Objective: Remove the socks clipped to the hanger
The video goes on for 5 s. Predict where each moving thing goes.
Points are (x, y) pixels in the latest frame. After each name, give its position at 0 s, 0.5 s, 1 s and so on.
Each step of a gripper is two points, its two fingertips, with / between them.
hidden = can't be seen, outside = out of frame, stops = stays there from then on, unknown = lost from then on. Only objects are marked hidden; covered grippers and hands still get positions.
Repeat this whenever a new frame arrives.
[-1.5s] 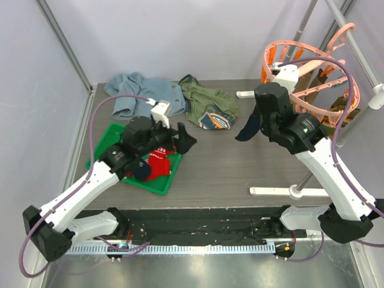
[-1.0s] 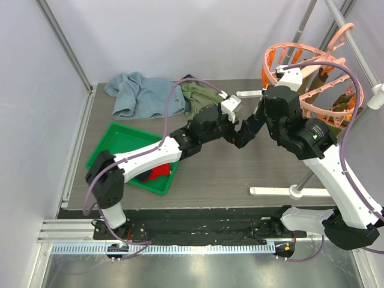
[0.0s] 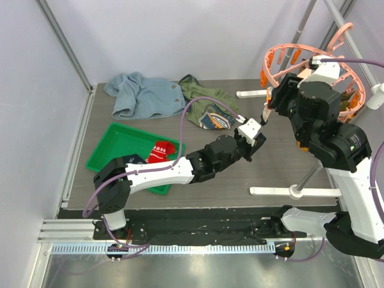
navy Santa sock: (263, 123) (262, 127) (260, 130) (257, 132) (247, 138) (216, 150) (164, 147) (140, 153) (146, 149) stops
olive sock with orange toe: (327, 123) (331, 119) (334, 115) (333, 113) (330, 112) (331, 112) (332, 116) (331, 117) (329, 120) (326, 122) (321, 126)
olive sock with orange toe: (341, 114) (342, 112) (344, 110) (340, 107) (337, 105) (338, 106) (340, 109) (340, 112) (339, 118) (338, 119) (336, 120)
tan brown sock: hidden hidden (299, 93) (299, 91) (298, 88) (298, 86) (296, 84) (296, 84) (297, 87) (298, 87) hidden
tan brown sock: hidden hidden (313, 90) (310, 88) (306, 85) (306, 86) (309, 86) (312, 86) (313, 89) (314, 89) hidden
robot's left gripper: (261, 138)/(262, 138) (262, 139)/(262, 139) (262, 139)/(262, 139) (262, 140)/(263, 140) (247, 145)/(248, 145) (214, 138)/(214, 138) (154, 136)/(154, 136) (125, 152)/(145, 142) (143, 144)/(164, 142) (149, 149)/(169, 150) (158, 140)/(177, 143)
robot's right gripper: (275, 90)/(290, 94) (267, 90)/(281, 93) (266, 94)/(280, 97) (274, 92)/(275, 93) (271, 92)/(275, 93) (256, 98)/(271, 100) (250, 118)/(272, 115) (242, 131)/(263, 126) (235, 120)/(255, 118) (227, 106)/(248, 104) (265, 89)/(290, 91)

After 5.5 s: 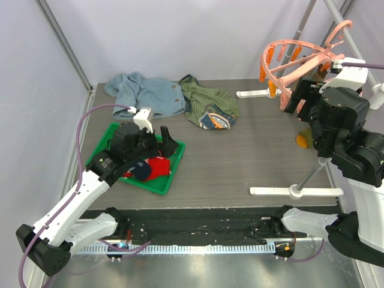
pink round clip hanger: (311, 75) (311, 75) (311, 74) (311, 72) (310, 66) (310, 61) (310, 55) (309, 55) (307, 55) (310, 56) (312, 58)
olive sock with orange toe: (321, 125) (326, 122) (333, 116) (333, 115) (328, 118) (322, 123) (317, 128) (313, 129) stops
olive sock with orange toe: hidden (339, 117) (341, 113) (341, 111) (337, 113) (334, 116) (330, 119) (324, 124) (320, 128) (326, 121) (320, 124)
tan brown sock: (303, 90) (303, 87) (303, 87) (305, 86) (310, 86) (315, 86) (320, 87) hidden hidden hidden hidden
tan brown sock: (316, 89) (314, 88) (315, 87) (316, 86) (320, 86) (325, 88) (329, 90) hidden hidden hidden hidden
robot's left gripper: (158, 141)/(177, 144) (157, 143)/(176, 146) (157, 138)/(176, 142) (158, 137)/(177, 142) (165, 136)/(184, 141) (190, 128)/(209, 135) (212, 122)/(232, 131) (207, 128)/(226, 137) (200, 130)/(220, 140) (203, 134)/(222, 143) (216, 142)/(234, 153)
robot's right gripper: (294, 93)/(322, 98) (284, 114)/(311, 117) (292, 114)/(319, 119) (279, 109)/(303, 111) (266, 93)/(289, 94) (252, 82)/(273, 83) (248, 73)/(270, 74) (270, 82)/(296, 85) (283, 79)/(311, 82) (267, 77)/(287, 76) (257, 55)/(279, 55)

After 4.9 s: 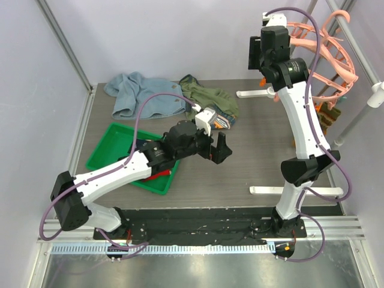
pink round clip hanger: (313, 58) (309, 58) (309, 57) (309, 56) (309, 56) (309, 57) (314, 61) (312, 61) (311, 61) (309, 61) (305, 66)
olive sock with orange toe: (315, 125) (298, 132) (299, 134) (304, 134) (303, 134) (303, 134) (304, 133) (291, 135) (292, 135) (282, 131) (273, 131)
olive sock with orange toe: (323, 122) (309, 131) (311, 131) (314, 131) (313, 131) (317, 128) (316, 129) (307, 132) (306, 133) (302, 139) (303, 140)
robot's left gripper: (214, 141)/(232, 151) (227, 139)/(245, 153) (262, 127)/(278, 142) (287, 126)/(302, 140) (273, 136)/(288, 150) (251, 129)/(267, 147) (251, 139)/(266, 157) (269, 131)/(286, 148) (291, 128)/(299, 135) (281, 132)/(281, 132) (273, 124)/(273, 124)
robot's right gripper: (257, 60)/(277, 59) (264, 52)/(288, 54) (284, 62)/(309, 67) (268, 79)/(290, 83) (277, 75)/(301, 79) (270, 78)/(292, 77) (268, 73)/(276, 72) (263, 64)/(269, 63) (263, 62)/(269, 62) (261, 57)/(282, 60) (285, 74)/(304, 79)

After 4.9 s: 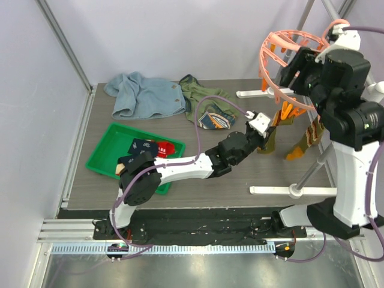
olive sock with orange toe: (274, 131) (264, 128) (267, 137) (269, 137) (246, 141) (196, 147) (157, 158) (154, 162) stops
olive sock with orange toe: (305, 140) (290, 139) (289, 143) (290, 140) (286, 142) (282, 141) (279, 140) stops
tan brown sock: hidden (309, 135) (309, 146) (313, 138) (313, 136) (312, 135) (309, 135) (308, 136) stops
tan brown sock: hidden hidden (317, 147) (321, 138) (321, 137) (318, 137) (316, 137) (315, 137) stops
robot's left gripper: (274, 124)/(274, 125) (260, 128)/(260, 128) (267, 137)/(267, 137) (267, 137)/(267, 137) (253, 138)/(253, 138) (176, 121)/(177, 121) (136, 151)/(137, 151) (124, 140)/(143, 131) (188, 124)/(210, 129) (250, 133)/(267, 148) (272, 130)/(285, 140)
robot's right gripper: (284, 71)/(304, 76) (284, 106)/(297, 111) (279, 106)/(291, 112) (284, 105)/(286, 106) (282, 103)/(283, 104) (279, 102)/(281, 103) (275, 101)/(277, 102) (273, 101)/(276, 101) stops

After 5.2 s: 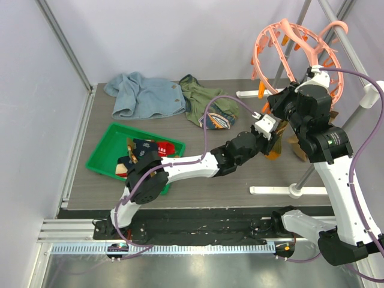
pink round clip hanger: (298, 64) (303, 66) (310, 69) (312, 69) (313, 70) (314, 71) (313, 70) (313, 70) (310, 68) (305, 68) (303, 68)
olive sock with orange toe: (277, 139) (272, 140) (262, 137) (258, 136) (263, 137) (266, 138) (267, 138) (268, 138) (266, 139) (211, 139) (157, 152)
tan brown sock: (305, 137) (306, 138) (303, 142) (301, 145) (304, 146) (300, 146) (294, 145) (296, 143) (296, 149) (292, 139) (294, 149)
tan brown sock: (313, 139) (313, 139) (313, 141) (312, 142) (311, 142) (308, 143) (305, 143) (306, 143) (305, 143) stops
robot's left gripper: (275, 132)/(279, 135) (273, 132)/(273, 132) (261, 128)/(261, 128) (257, 131)/(257, 131) (262, 132)/(262, 132) (264, 133)/(264, 133) (265, 134)/(265, 134) (265, 135)/(266, 135) (262, 134)/(263, 135) (205, 125)/(206, 125) (137, 143)/(137, 143)
robot's right gripper: (271, 99)/(274, 100) (270, 97)/(278, 100) (287, 95)/(301, 101) (284, 108)/(296, 113) (276, 105)/(291, 111) (280, 103)/(293, 108) (279, 104)/(293, 109) (276, 104)/(289, 109) (282, 105)/(285, 106) (279, 103)/(283, 104) (277, 103)/(281, 104)

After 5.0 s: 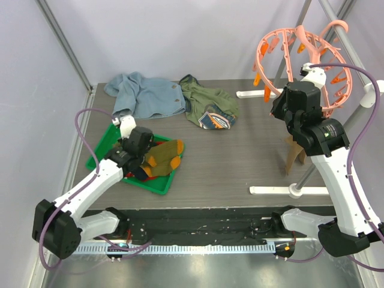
pink round clip hanger: (303, 68) (301, 67) (299, 66) (295, 64) (292, 62) (292, 63) (298, 69) (316, 65) (315, 69) (316, 72) (319, 71)
tan brown sock: (294, 149) (293, 142) (290, 146) (286, 142) (283, 144) (284, 142) (281, 141) (272, 134) (266, 132) (266, 136) (269, 143)
tan brown sock: (302, 143) (302, 143) (302, 143) (300, 143) (299, 143) (297, 143) (297, 145) (311, 155) (292, 151) hidden hidden
robot's left gripper: (135, 147)/(135, 147) (115, 156)/(130, 147) (156, 132)/(174, 130) (227, 127)/(245, 135) (265, 129)/(283, 141) (278, 132)/(291, 142) (282, 136)/(282, 136) (273, 131)/(273, 131) (265, 131)/(265, 131) (265, 137)/(265, 137) (267, 142)/(267, 142)
robot's right gripper: (277, 103)/(281, 104) (276, 102)/(280, 103) (273, 101)/(277, 102) (270, 97)/(274, 99) (266, 92)/(269, 94) (267, 92)/(270, 94) (268, 91)/(275, 95) (273, 94)/(288, 101) (290, 103)/(307, 109) (285, 114)/(299, 118) (285, 112)/(300, 116)

